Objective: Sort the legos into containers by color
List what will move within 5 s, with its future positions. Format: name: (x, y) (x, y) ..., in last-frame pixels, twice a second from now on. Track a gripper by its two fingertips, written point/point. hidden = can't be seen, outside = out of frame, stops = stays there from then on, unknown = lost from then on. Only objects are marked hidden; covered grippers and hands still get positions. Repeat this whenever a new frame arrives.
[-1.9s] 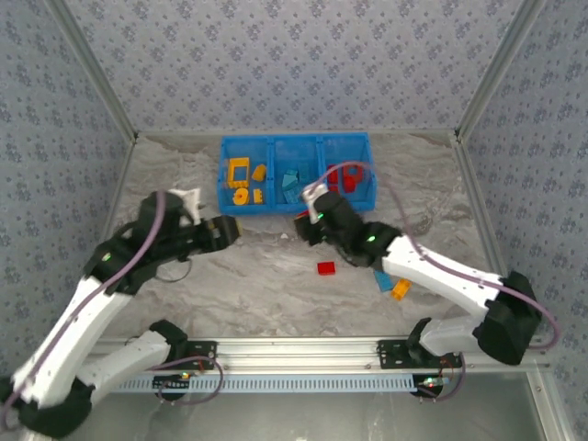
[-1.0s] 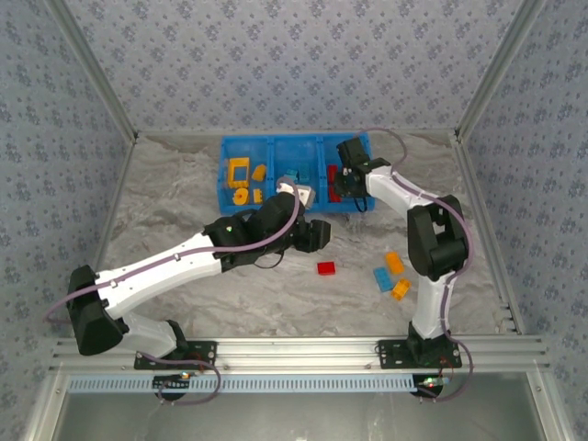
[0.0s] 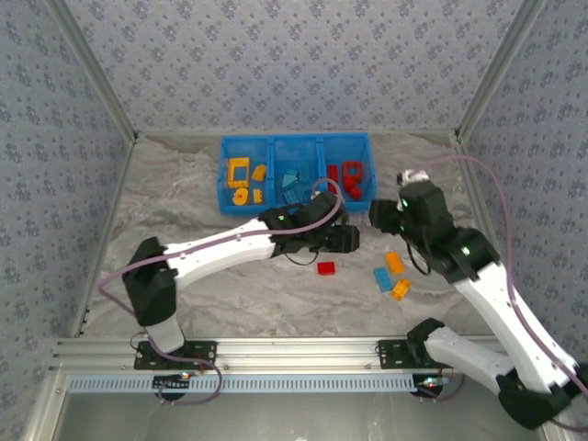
orange curved lego brick: (394, 263) hidden hidden hidden (388, 268) (384, 270) hidden hidden hidden hidden hidden
blue rectangular lego brick: (383, 279) (383, 279) (383, 279) (383, 279) (373, 287) stops
robot's left gripper: (333, 240)/(354, 241) (357, 264)/(380, 259) (369, 259)/(394, 255) (377, 257)/(400, 254) (374, 259)/(388, 259) (361, 254)/(382, 254) (379, 256)/(394, 272) (384, 261)/(392, 282) (389, 266)/(394, 281) (387, 268)/(391, 280) (388, 267)/(390, 273)
robot's right gripper: (376, 204)/(398, 205) (387, 248)/(407, 249) (388, 248)/(409, 248) (389, 249)/(409, 249) (388, 249)/(408, 249) (388, 251)/(408, 250) (395, 249)/(415, 247) stops

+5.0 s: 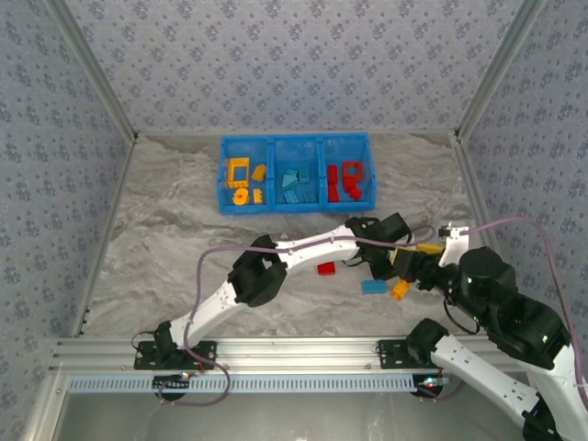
orange curved lego brick: hidden hidden hidden (244, 182) (253, 178) (257, 185) stops
robot's left gripper: (388, 268)/(390, 273) (351, 225)/(355, 229) (262, 182)/(267, 183) (244, 173)/(249, 171) (249, 171)/(257, 169) (242, 174)/(259, 170) (264, 227)/(283, 232) (260, 258)/(276, 265) stops
robot's right gripper: (395, 248)/(416, 247) (381, 229)/(404, 225) (300, 231)/(321, 217) (264, 213)/(286, 201) (258, 208)/(281, 197) (283, 215)/(307, 205) (318, 272)/(341, 250) (324, 282)/(341, 257) (323, 265)/(337, 248) (322, 267)/(338, 252) (324, 269)/(341, 262)

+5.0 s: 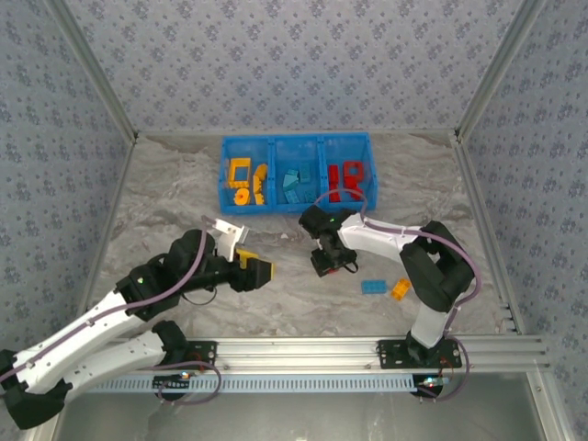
red rectangular lego brick: (330, 266) (330, 266) hidden hidden (348, 193) stops
robot's left gripper: (258, 259)/(274, 266) (238, 265)/(255, 270) (253, 232)/(274, 238) (285, 217)/(307, 224) (291, 221)/(312, 228) (334, 238)/(354, 250) (395, 268)/(414, 285) (393, 276)/(411, 293) (396, 283)/(406, 293) (391, 275)/(399, 283) (307, 193)/(318, 194)
robot's right gripper: (324, 269)/(341, 262) (325, 265)/(335, 261) (353, 202)/(363, 202) (344, 184)/(353, 185) (337, 189)/(353, 189) (370, 172)/(390, 173) (418, 226)/(441, 229) (413, 231)/(435, 234) (412, 233)/(433, 237) (408, 232)/(430, 234) (336, 231)/(356, 223)

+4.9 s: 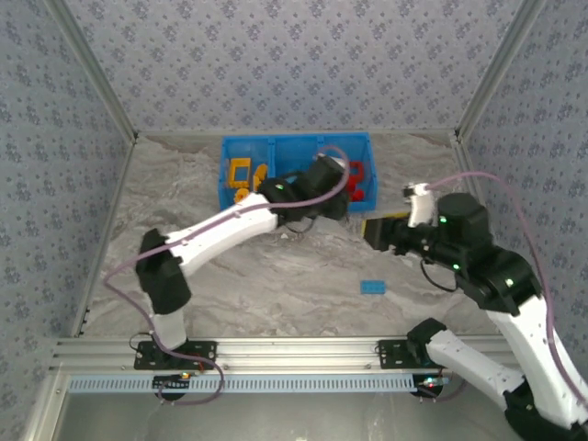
robot's left gripper: (333, 201)/(344, 204) (244, 192)/(254, 190) (243, 194)/(253, 190) (244, 193)/(257, 189) (240, 193)/(249, 191) (248, 192)/(258, 192) (239, 183)/(255, 182) (226, 220)/(246, 222) (266, 263)/(281, 278) (291, 269)/(307, 293) (288, 261)/(305, 284)
robot's right gripper: (363, 222)/(382, 219) (278, 241)/(298, 228) (276, 238)/(297, 226) (279, 238)/(300, 227) (281, 237)/(302, 227) (279, 238)/(300, 228) (279, 238)/(300, 229) (290, 238)/(313, 230) (360, 274)/(386, 283) (375, 272)/(385, 296) (371, 271)/(375, 294)

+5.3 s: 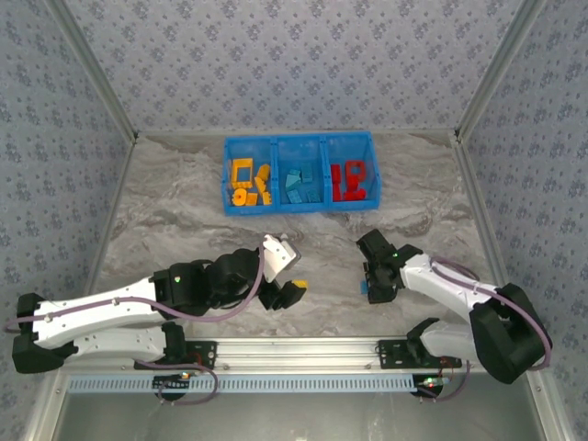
blue rectangular lego brick: (373, 287) (372, 286) (327, 223) (300, 187) (303, 186) stops
robot's left gripper: (286, 260)/(304, 282) (277, 251)/(297, 272) (235, 212)/(263, 220) (233, 201)/(260, 206) (237, 202)/(263, 207) (238, 204)/(264, 209) (234, 208)/(260, 212) (185, 228)/(218, 219) (143, 259)/(175, 243) (155, 229)/(186, 221) (161, 224)/(192, 218)
robot's right gripper: (371, 276)/(374, 295) (371, 284)/(373, 293) (321, 201)/(329, 207) (297, 177)/(306, 179) (297, 183)/(305, 185) (295, 182)/(308, 186) (303, 164)/(317, 168) (364, 216)/(402, 220) (406, 239)/(441, 246) (394, 216)/(427, 219) (390, 214)/(422, 214)

